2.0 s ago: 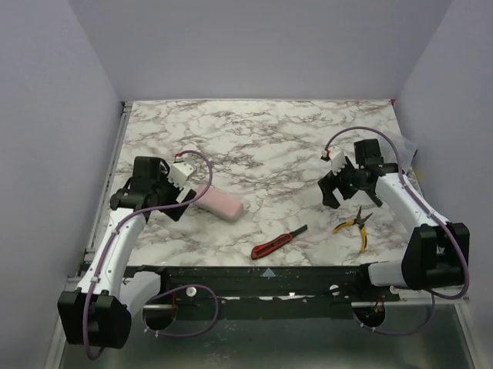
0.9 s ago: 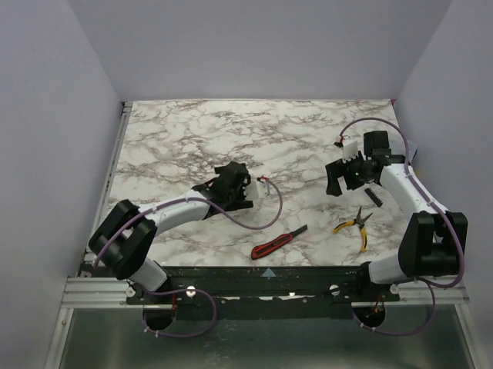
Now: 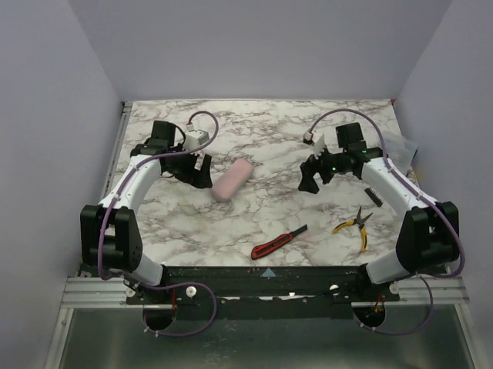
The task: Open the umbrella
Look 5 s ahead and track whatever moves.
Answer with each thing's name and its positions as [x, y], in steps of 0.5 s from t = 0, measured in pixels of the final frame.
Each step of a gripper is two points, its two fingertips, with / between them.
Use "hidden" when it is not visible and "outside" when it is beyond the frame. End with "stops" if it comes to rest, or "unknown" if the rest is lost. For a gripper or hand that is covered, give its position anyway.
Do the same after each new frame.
pink zippered case: [233, 180] [233, 180] [233, 180] [246, 184] [263, 185] [268, 186] [270, 187] stops
robot's left gripper: [195, 176]/[213, 185] [183, 191]/[202, 194] [181, 196]/[200, 198] [195, 193]/[207, 197] [228, 197]/[235, 199] [242, 194]/[248, 196] [249, 200]/[255, 205] [255, 200]/[259, 203] [258, 199]/[258, 199] [255, 196]/[255, 196] [250, 194]/[250, 194]
robot's right gripper: [298, 188]/[310, 171] [251, 184]/[240, 160] [241, 192]/[227, 171] [256, 190]/[249, 173] [268, 192]/[268, 174] [272, 193]/[274, 176] [274, 194]/[277, 178] stops

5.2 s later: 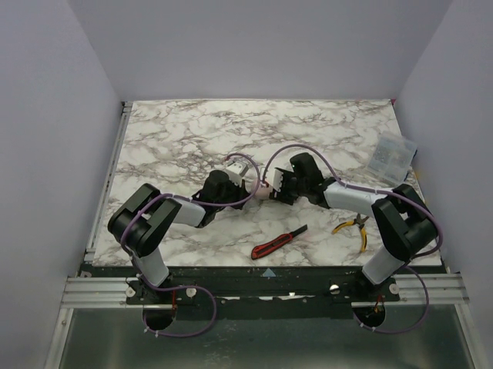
pink zippered case: [272, 190] [274, 195] [276, 199] [278, 198] [278, 199] [276, 199] stops
robot's left gripper: [249, 195]/[250, 195] [249, 196]/[249, 196] [230, 179]/[245, 187] [247, 172]/[259, 180] [257, 179]/[267, 185] [255, 194]/[264, 199] [250, 203]/[260, 210] [255, 214]/[265, 224] [263, 219]/[273, 230] [268, 219]/[270, 221] [266, 218]/[267, 218]
robot's right gripper: [277, 197]/[279, 182] [278, 203]/[276, 188] [282, 212]/[277, 186] [293, 202]/[302, 181] [299, 213]/[308, 204] [290, 203]/[301, 196] [284, 191]/[299, 185] [279, 192]/[293, 192] [277, 196]/[291, 198] [278, 197]/[289, 199] [280, 198]/[285, 198]

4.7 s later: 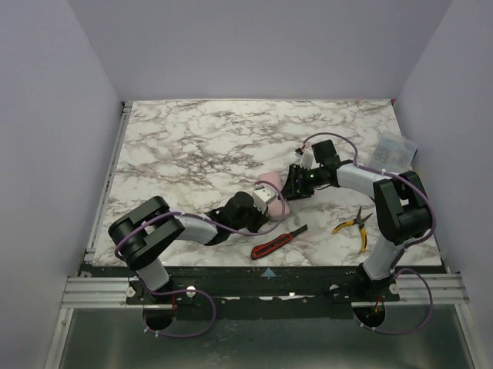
pink zippered case: [273, 197] [274, 196] [273, 195] [273, 195] [273, 195] [269, 188] [279, 188] [282, 190] [282, 190] [279, 189] [278, 189]
robot's left gripper: [268, 220]/[268, 220] [263, 210]/[264, 210] [259, 198]/[260, 198] [258, 189]/[258, 189] [256, 180]/[256, 180] [251, 178]/[251, 178] [257, 196]/[258, 196] [263, 206]/[264, 206] [263, 205]/[264, 206] [261, 205]/[261, 205] [256, 204]/[256, 204]
robot's right gripper: [279, 198]/[287, 199] [280, 198]/[285, 198] [280, 198]/[283, 198] [280, 198]/[283, 198] [280, 198]/[283, 197] [275, 188]/[286, 186] [283, 181]/[297, 173] [290, 192]/[305, 181] [282, 201]/[289, 180] [284, 194]/[287, 182] [284, 193]/[285, 182]

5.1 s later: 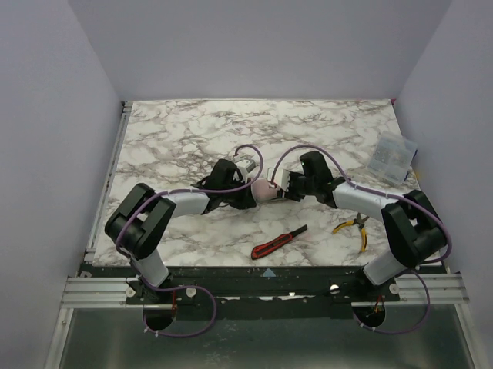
pink zippered case: [277, 189] [278, 189] [280, 189] [282, 187] [284, 186] [292, 184] [293, 184] [293, 184] [292, 185] [290, 187] [287, 192]
robot's left gripper: [255, 204]/[255, 204] [251, 196]/[252, 197] [250, 186]/[250, 186] [251, 186]/[251, 186] [256, 196]/[257, 196] [271, 205]/[271, 205] [275, 207]/[275, 207] [272, 205]/[272, 205] [269, 197]/[270, 198] [270, 193]/[270, 193] [271, 184]/[271, 184]
robot's right gripper: [284, 193]/[285, 183] [285, 194]/[285, 183] [286, 194]/[287, 184] [289, 197]/[291, 176] [293, 190]/[306, 170] [301, 191]/[320, 193] [293, 189]/[310, 196] [298, 193]/[301, 194] [297, 194]/[297, 194] [294, 195]/[294, 195] [294, 201]/[294, 201]

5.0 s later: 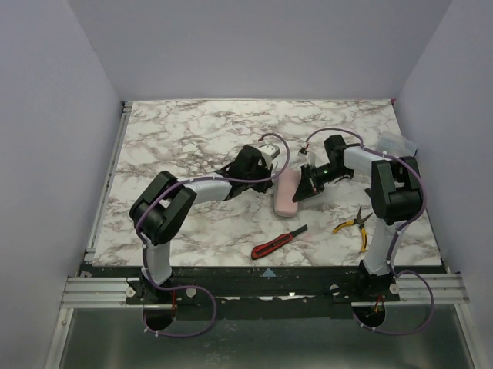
pink zippered case: [287, 192] [286, 193] [286, 192] [286, 192] [286, 192] [286, 192] [284, 192] [283, 192] [282, 193] [283, 193] [271, 192]
robot's left gripper: [271, 183]/[271, 184] [264, 173]/[271, 176] [246, 168]/[261, 175] [247, 174]/[261, 181] [247, 179]/[260, 184] [248, 178]/[262, 183] [248, 178]/[262, 183] [249, 178]/[267, 186] [262, 178]/[282, 186] [260, 181]/[281, 188] [239, 186]/[254, 190]
robot's right gripper: [294, 201]/[294, 201] [293, 200]/[295, 200] [291, 190]/[296, 191] [279, 181]/[285, 182] [301, 181]/[302, 181] [300, 192]/[300, 192] [292, 188]/[297, 192] [280, 186]/[294, 193] [275, 187]/[293, 192] [275, 188]/[292, 192] [280, 187]/[287, 189]

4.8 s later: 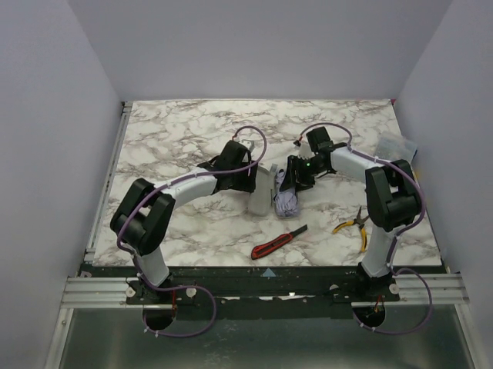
pink zippered case: [273, 192] [268, 192] [255, 189] [253, 190] [250, 190] [238, 184] [227, 179] [181, 181] [167, 182] stops
folded lavender umbrella: [287, 194] [279, 187] [287, 159] [295, 152] [303, 146] [306, 145] [309, 144] [310, 144] [309, 140] [291, 131] [274, 125]
robot's left gripper: [240, 184]/[255, 188] [235, 187]/[249, 192] [222, 176]/[239, 183] [223, 172]/[237, 188] [256, 163]/[265, 176] [252, 193]/[258, 197] [216, 180]/[224, 183] [160, 188]/[170, 189] [144, 173]/[165, 178] [186, 107]/[210, 121] [258, 133]/[274, 154]
robot's right gripper: [282, 189]/[290, 191] [274, 180]/[281, 182] [283, 154]/[288, 157] [292, 144]/[296, 147] [303, 139]/[307, 142] [305, 139]/[309, 142] [308, 138]/[312, 142] [309, 139]/[314, 142] [308, 139]/[313, 142] [296, 122]/[299, 121] [273, 124]/[275, 118]

